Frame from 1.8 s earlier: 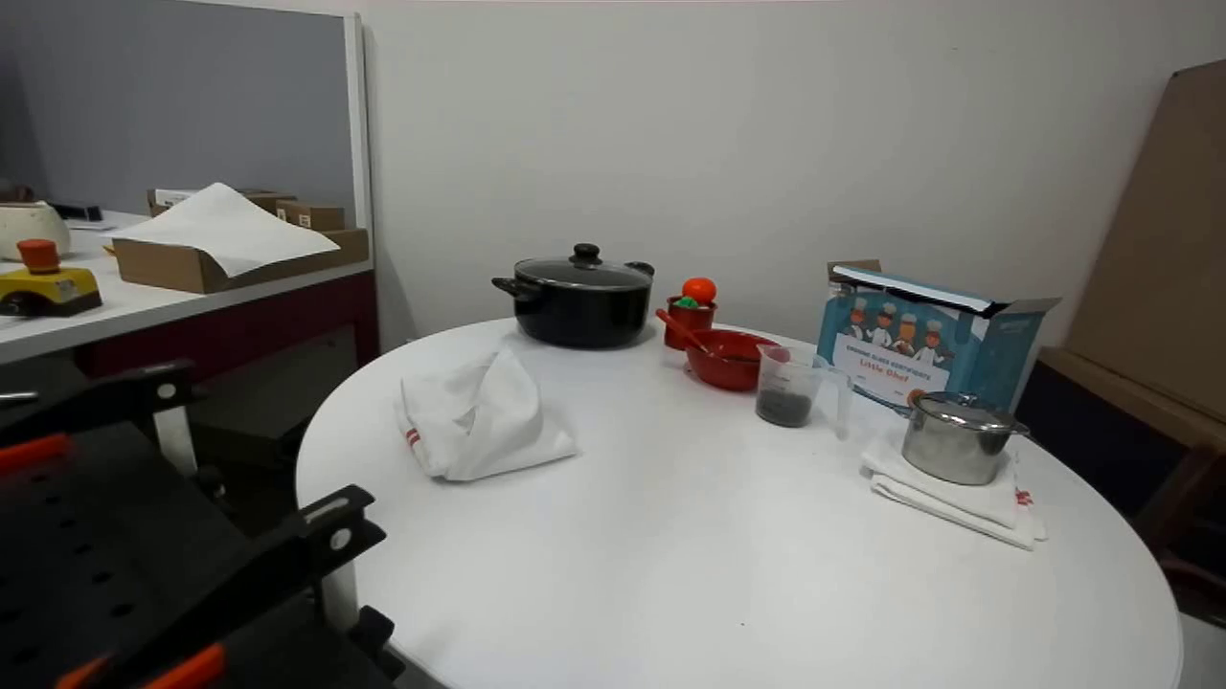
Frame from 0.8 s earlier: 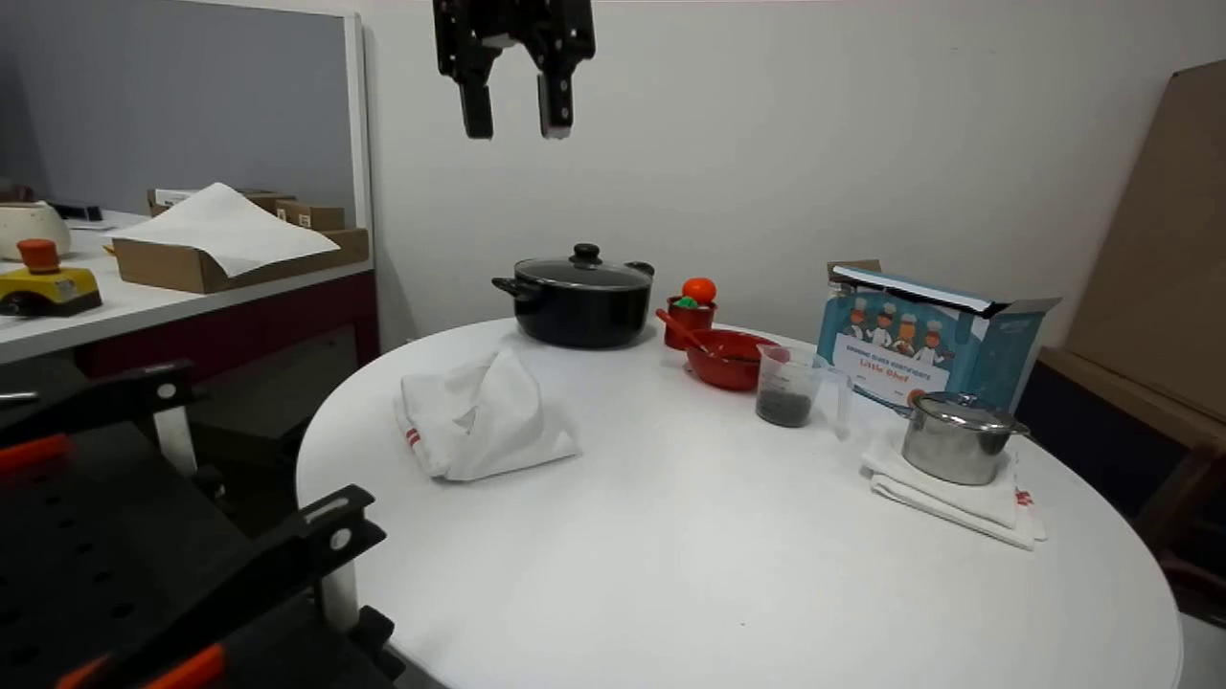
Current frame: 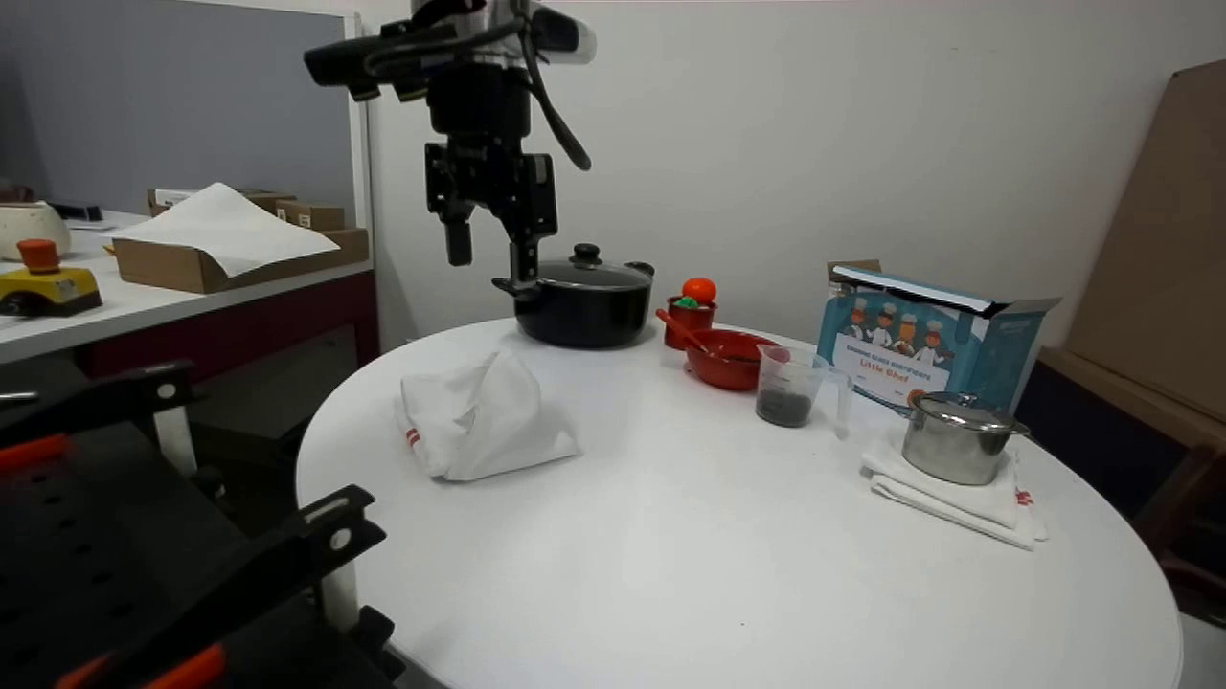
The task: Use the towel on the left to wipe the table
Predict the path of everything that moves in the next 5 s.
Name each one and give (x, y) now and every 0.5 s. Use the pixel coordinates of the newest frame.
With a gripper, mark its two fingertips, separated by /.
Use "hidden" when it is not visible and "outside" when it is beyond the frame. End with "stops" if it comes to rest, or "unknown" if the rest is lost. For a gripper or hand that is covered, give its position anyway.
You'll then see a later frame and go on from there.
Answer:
white towel with red stripes: (483, 419) (483, 419) (483, 422) (483, 424) (484, 426) (483, 426) (481, 425) (481, 421) (480, 421) (455, 419) (384, 409)
gripper: (524, 288)/(465, 268) (508, 331)/(454, 309) (493, 397)/(445, 373) (490, 433)/(459, 413) (479, 427)/(473, 423) (472, 424)/(469, 421) (471, 423)/(468, 421) (480, 416)/(468, 407) (478, 410)/(473, 407) (458, 410)/(454, 407) (372, 400)/(368, 398)

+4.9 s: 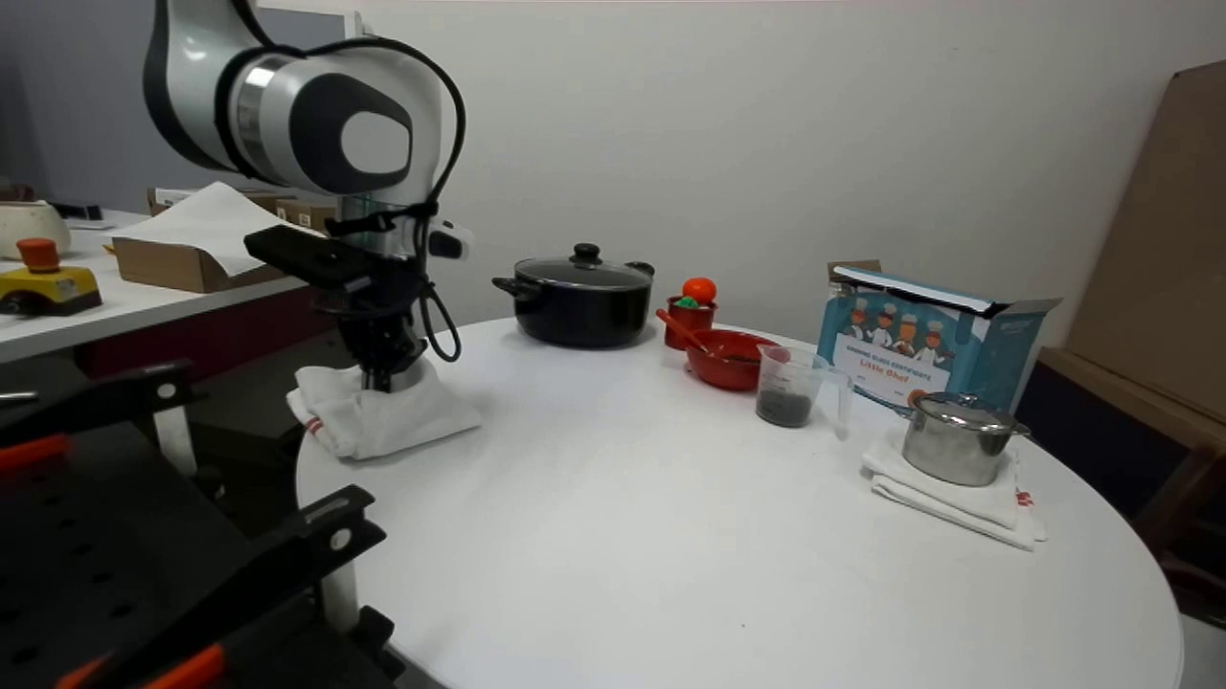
white towel with red stripes: (377, 408) (428, 420) (578, 513) (735, 612) (762, 623) (641, 542) (520, 461) (447, 420) (464, 401) (512, 383) (565, 371)
gripper: (379, 401)/(375, 399) (421, 413)/(417, 411) (577, 477)/(572, 474) (746, 614)/(740, 607) (775, 633)/(768, 625) (620, 492)/(616, 488) (485, 428)/(481, 425) (440, 415)/(436, 412) (450, 401)/(447, 399) (512, 375)/(509, 373) (557, 366)/(554, 364)

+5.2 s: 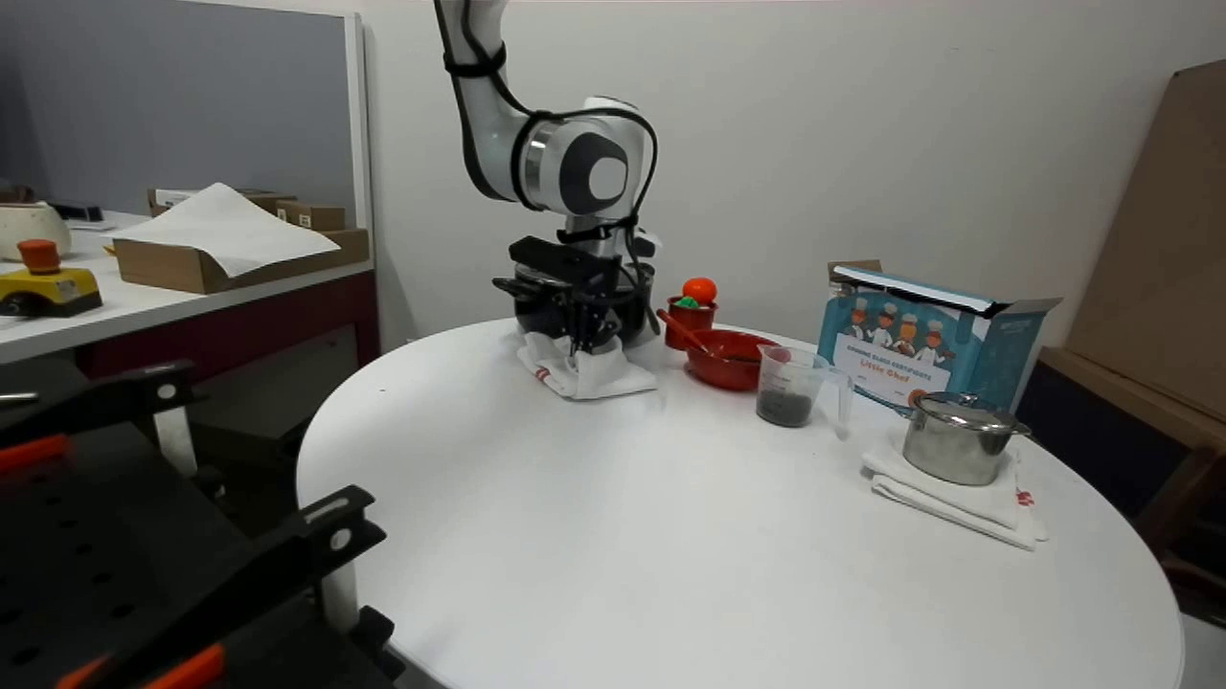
white towel with red stripes: (586, 366) (657, 382) (680, 392) (616, 390) (552, 388) (500, 389) (623, 426) (745, 463) (688, 458) (568, 451) (375, 449)
gripper: (584, 369)/(580, 367) (656, 385)/(652, 383) (676, 394)/(673, 393) (616, 390)/(612, 388) (489, 379)/(485, 377) (496, 387)/(492, 385) (620, 423)/(615, 421) (736, 458)/(731, 455) (730, 459)/(725, 456) (568, 440)/(564, 437) (350, 435)/(346, 432)

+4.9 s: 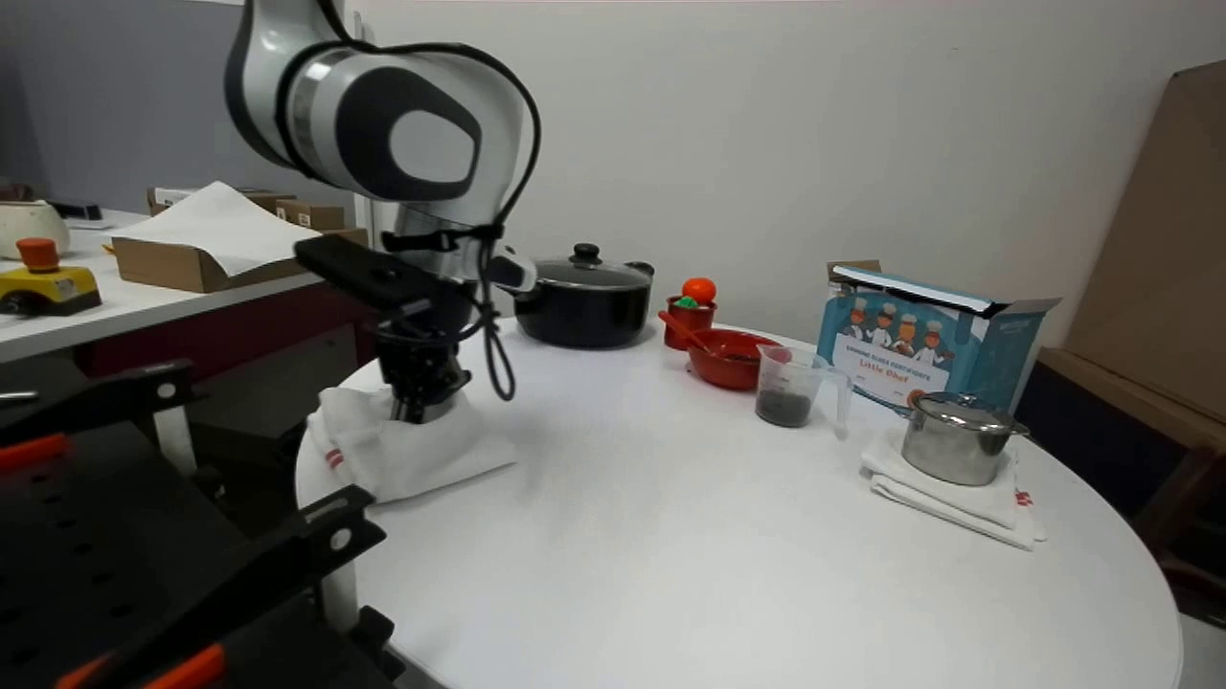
white towel with red stripes: (404, 444) (308, 461) (389, 459) (611, 486) (749, 503) (822, 512) (765, 494) (585, 457) (463, 449) (569, 514) (676, 580)
gripper: (410, 434)/(406, 431) (292, 443)/(288, 440) (395, 448)/(391, 445) (608, 476)/(604, 473) (742, 490)/(737, 487) (826, 510)/(821, 506) (755, 481)/(750, 478) (567, 447)/(563, 444) (451, 434)/(447, 431) (544, 478)/(540, 474) (668, 556)/(664, 550)

